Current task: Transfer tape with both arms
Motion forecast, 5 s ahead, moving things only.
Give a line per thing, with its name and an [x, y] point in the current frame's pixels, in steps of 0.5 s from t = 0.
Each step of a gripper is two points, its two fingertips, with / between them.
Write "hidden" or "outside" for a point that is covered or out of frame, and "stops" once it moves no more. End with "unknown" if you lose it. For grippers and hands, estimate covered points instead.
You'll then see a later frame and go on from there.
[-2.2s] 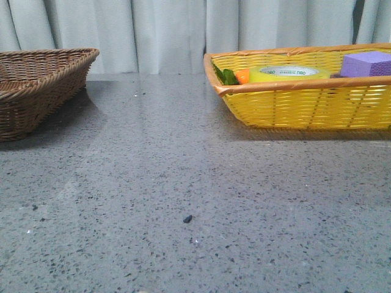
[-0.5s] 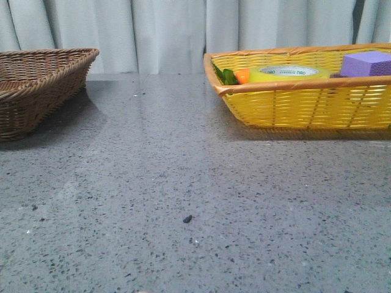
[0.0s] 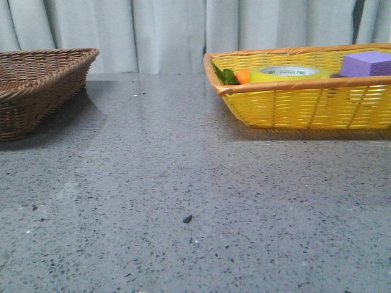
yellow tape roll: [290, 90] [290, 90] [290, 90] [290, 90] [290, 90] [290, 90] [290, 90] [290, 90] [293, 90] [298, 87] [283, 52]
right black gripper: outside outside outside outside outside outside outside outside [248, 89]/[280, 83] [260, 90]/[279, 86] [239, 55]/[257, 51]

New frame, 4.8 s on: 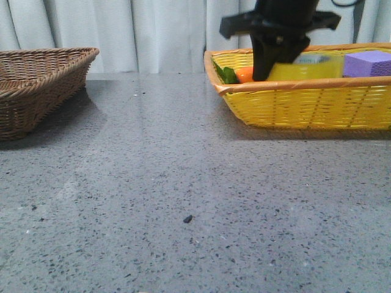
yellow tape roll: [304, 79] [252, 11] [117, 45] [123, 89] [127, 123] [127, 123] [127, 123] [127, 123] [127, 123] [127, 123] [124, 82]
left black gripper: outside outside outside outside outside outside outside [136, 62]/[101, 57] [148, 92]/[117, 83] [167, 135]/[139, 122] [167, 101]/[142, 89]
right black gripper: [259, 81]/[278, 77] [208, 16]/[226, 11] [62, 49]/[84, 43] [68, 86]/[97, 79] [74, 117]/[107, 107] outside outside outside outside outside outside

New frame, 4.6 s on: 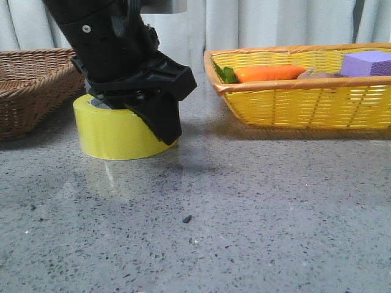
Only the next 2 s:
yellow tape roll: [127, 123] [123, 72] [119, 20] [0, 0] [0, 50]
left black gripper: [171, 144]/[144, 129] [166, 91]/[142, 78] [160, 37]/[141, 27] outside [7, 66]/[0, 59]

